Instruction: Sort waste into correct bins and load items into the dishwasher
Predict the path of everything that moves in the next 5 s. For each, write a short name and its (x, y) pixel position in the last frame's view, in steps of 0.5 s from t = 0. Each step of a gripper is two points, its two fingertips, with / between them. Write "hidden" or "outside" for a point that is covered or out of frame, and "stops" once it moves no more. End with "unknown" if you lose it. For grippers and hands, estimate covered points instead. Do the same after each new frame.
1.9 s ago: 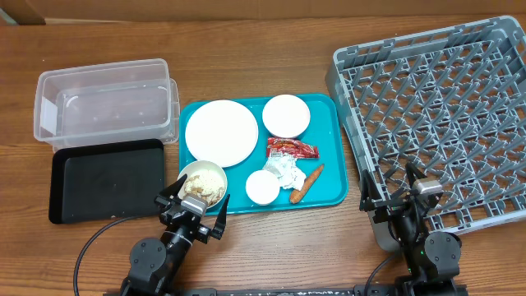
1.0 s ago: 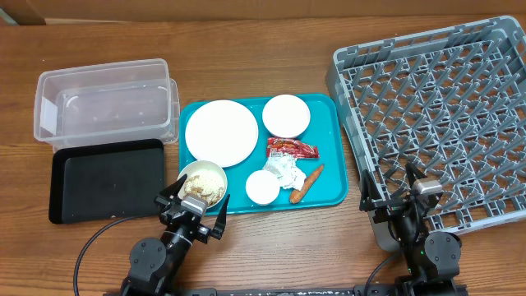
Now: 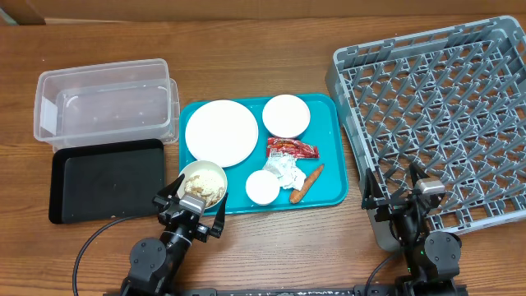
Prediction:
red snack wrapper: (292, 149) (292, 149) (292, 149) (292, 149) (292, 149) (292, 149) (295, 150) (298, 152) (293, 149) (255, 104) (155, 79)
robot's left gripper: (185, 176)/(226, 194) (183, 179)/(223, 191) (185, 167)/(227, 177) (204, 158)/(244, 163) (183, 148)/(222, 141) (227, 108)/(265, 114) (263, 130)/(292, 142) (275, 145)/(280, 147) (271, 141)/(271, 141) (232, 106)/(232, 106) (134, 88)/(134, 88)
robot's right gripper: (369, 169)/(411, 164) (370, 174)/(412, 170) (365, 166)/(407, 161) (340, 147)/(377, 144) (307, 164)/(342, 151) (344, 139)/(386, 135) (369, 134)/(413, 138) stops

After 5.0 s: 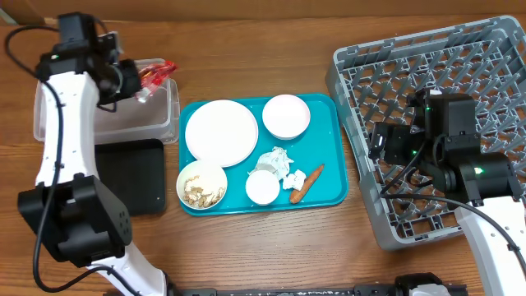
red snack wrapper: (155, 79) (150, 88) (152, 102) (152, 108) (152, 108) (152, 108) (152, 108) (151, 104) (150, 102) hidden (152, 103)
large crumpled white napkin: (272, 164) (272, 164) (272, 164) (272, 164) (270, 165) (267, 163) (172, 99) (146, 104) (131, 107) hidden (135, 108)
robot's left gripper: (134, 88)/(134, 88) (120, 100)/(146, 90) (231, 98)/(259, 103) (273, 147)/(298, 158) (267, 157)/(289, 168) (272, 155)/(272, 155) (166, 89)/(166, 89) (106, 92)/(124, 85) (103, 122)/(129, 112) (215, 109)/(248, 116) (269, 121)/(306, 141)
robot's right gripper: (371, 135)/(415, 139) (371, 136)/(415, 140) (371, 137)/(416, 141) (371, 138)/(416, 142) (371, 138)/(416, 142) (371, 139)/(416, 143) (372, 139)/(417, 143) (373, 140)/(417, 144) (373, 140)/(417, 145) (374, 144)/(419, 148) (403, 147)/(449, 161)

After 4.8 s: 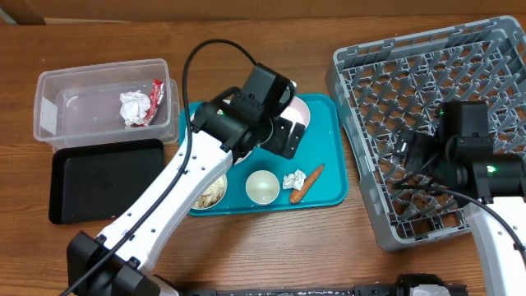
robot's left gripper: (256, 121)/(295, 137) (288, 145)/(318, 168) (286, 167)/(310, 188) (297, 179)/(299, 181) (292, 172)/(306, 184) (293, 169)/(308, 183) (293, 167)/(309, 182) (291, 167)/(307, 182) (298, 175)/(298, 176) (289, 152)/(290, 152) (278, 163)/(294, 177)

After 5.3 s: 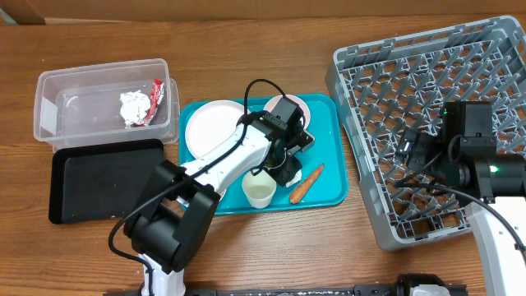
small crumpled white napkin: (293, 176) (290, 175) (287, 153) (238, 109) (128, 107) hidden (127, 104) stops
white cup: (259, 188) (251, 190) (244, 190) (247, 189) (242, 190) (248, 189) (245, 190) (244, 190) (246, 190) (245, 190) (256, 174)
robot's left gripper: (280, 168)/(292, 179) (282, 173)/(282, 173) (288, 147)/(288, 147) (226, 106)/(226, 106) (120, 94)/(127, 93) (106, 136)/(149, 125) (119, 175)/(165, 163) (172, 139)/(213, 141) (220, 161)/(258, 167) (226, 187)/(243, 188) (242, 173)/(242, 173)

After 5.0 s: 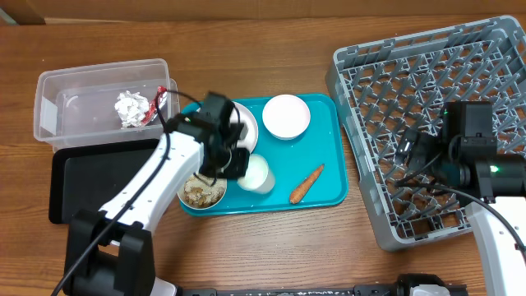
white cup: (256, 174) (307, 106) (316, 109) (338, 119) (338, 120) (338, 118) (355, 112) (419, 128) (483, 145) (518, 156) (511, 161)
robot's left gripper: (242, 173)/(242, 173) (292, 102)/(292, 102) (303, 106)/(303, 106) (326, 115)/(326, 115) (327, 116)/(327, 116) (325, 111)/(328, 116) (290, 111)/(307, 116) (232, 122)/(263, 127) (222, 125)/(255, 131) stops
robot's right gripper: (403, 146)/(449, 161) (347, 131)/(375, 117) (340, 145)/(353, 110) (341, 147)/(349, 110) (342, 142)/(348, 114) (343, 139)/(347, 114) (353, 117)/(370, 105) (453, 97)/(479, 108) outside outside (515, 145)/outside

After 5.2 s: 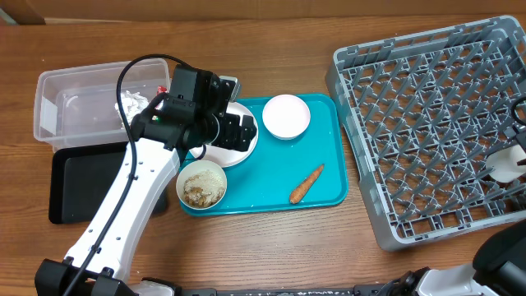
small pale pink bowl: (286, 116) (286, 116) (286, 116) (286, 116) (286, 116) (286, 116) (288, 118) (373, 82) (457, 46) (508, 25) hidden
robot's left gripper: (221, 125)/(255, 132) (220, 119)/(258, 127) (197, 129)/(238, 131) (187, 131)/(230, 130) stops
robot's right gripper: (512, 141)/outside (449, 92)/(480, 118) (342, 103)/(373, 105) (307, 118)/(334, 117) (305, 117)/(329, 119) (304, 120)/(321, 122) (311, 123)/(313, 123) (319, 126)/(319, 126) (395, 59)/(395, 59) outside outside

